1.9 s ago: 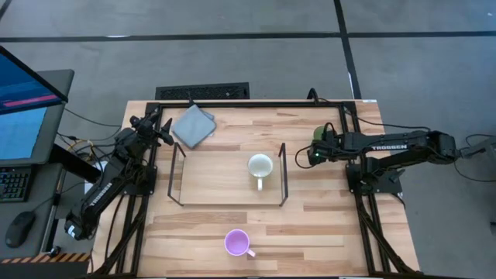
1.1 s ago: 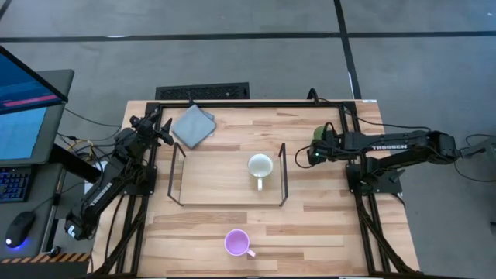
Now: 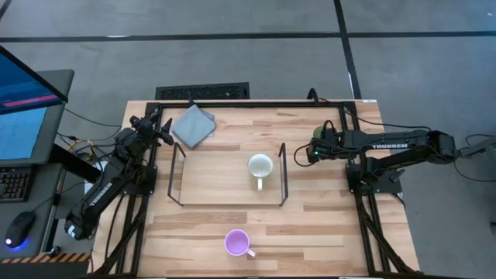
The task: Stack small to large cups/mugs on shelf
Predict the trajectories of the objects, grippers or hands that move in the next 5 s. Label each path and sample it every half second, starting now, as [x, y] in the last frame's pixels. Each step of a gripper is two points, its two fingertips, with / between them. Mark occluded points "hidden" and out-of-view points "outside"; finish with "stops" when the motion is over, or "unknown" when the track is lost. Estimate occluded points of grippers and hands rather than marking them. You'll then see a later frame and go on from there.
green mug: [322, 139] [321, 138] [321, 138] [319, 136] [314, 132] [310, 125] [299, 115] [278, 115] [249, 118] [232, 130] [226, 145]
robot's right gripper: [321, 151]/[326, 150] [322, 151]/[325, 150] [322, 151]/[325, 150] [320, 150]/[323, 149] [317, 147]/[320, 146] [314, 140]/[317, 140] [306, 128]/[309, 127] [285, 130]/[288, 129] [257, 132]/[260, 129] [239, 140]/[242, 137] [236, 159]/[239, 157]

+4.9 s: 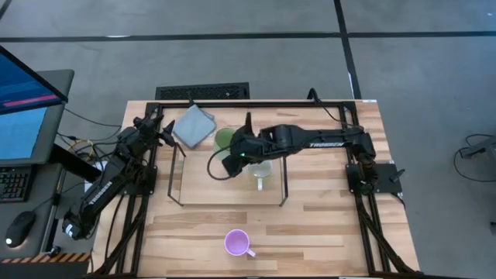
green mug: [226, 143] [226, 151] [227, 151] [227, 133] [229, 121] [222, 134] [222, 137] stops
robot's right gripper: [236, 156]/[239, 153] [236, 164]/[239, 162] [236, 164]/[239, 162] [234, 146]/[238, 144] [235, 135]/[238, 134] [228, 144]/[231, 143] [225, 146]/[228, 145] [230, 145]/[233, 144] [230, 146]/[233, 144] [229, 148]/[233, 146] [228, 150]/[233, 148]

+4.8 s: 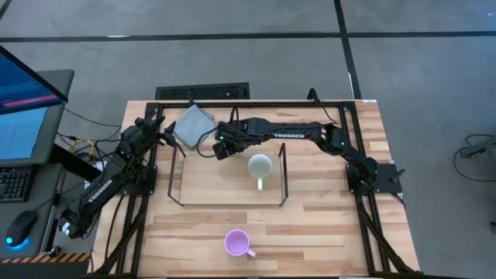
robot's right gripper: [229, 149]/[233, 148] [227, 151]/[233, 148] [229, 152]/[236, 149] [230, 155]/[238, 151] [234, 155]/[241, 152] [232, 154]/[240, 151] [226, 154]/[234, 150] [226, 153]/[234, 150] [229, 148]/[236, 145] [232, 134]/[239, 129] [260, 115]/[264, 105]

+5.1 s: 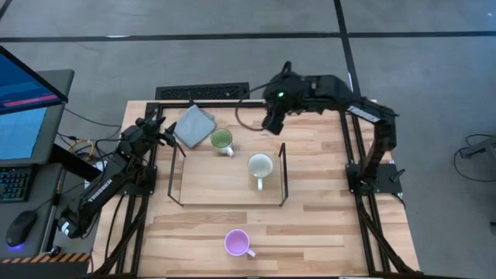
robot's left gripper: [167, 117]/[176, 122] [167, 117]/[176, 122] [167, 116]/[176, 122] [167, 116]/[176, 121] [166, 116]/[176, 121] [166, 116]/[176, 121] [167, 116]/[176, 122] [167, 116]/[176, 122] [167, 116]/[176, 122] [168, 111]/[178, 118] [175, 104]/[183, 112]
robot's right gripper: [266, 110]/[270, 101] [293, 100]/[297, 90] [297, 109]/[300, 99] [296, 123]/[297, 115] [304, 128]/[306, 121] [308, 134]/[311, 126] [309, 135]/[312, 128] [315, 133]/[318, 125] [314, 137]/[317, 130] stops

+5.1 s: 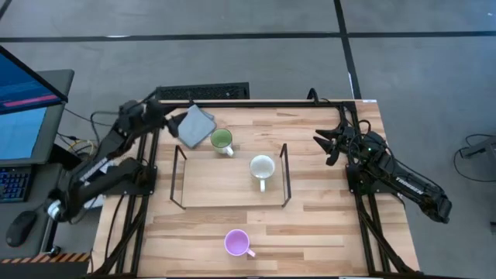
robot's left gripper: [180, 103]/[187, 111] [200, 104]/[206, 112] [210, 116]/[215, 126] [212, 123]/[217, 133] [212, 125]/[217, 135] [212, 126]/[218, 135] [214, 128]/[216, 133] [215, 129]/[215, 130] stops

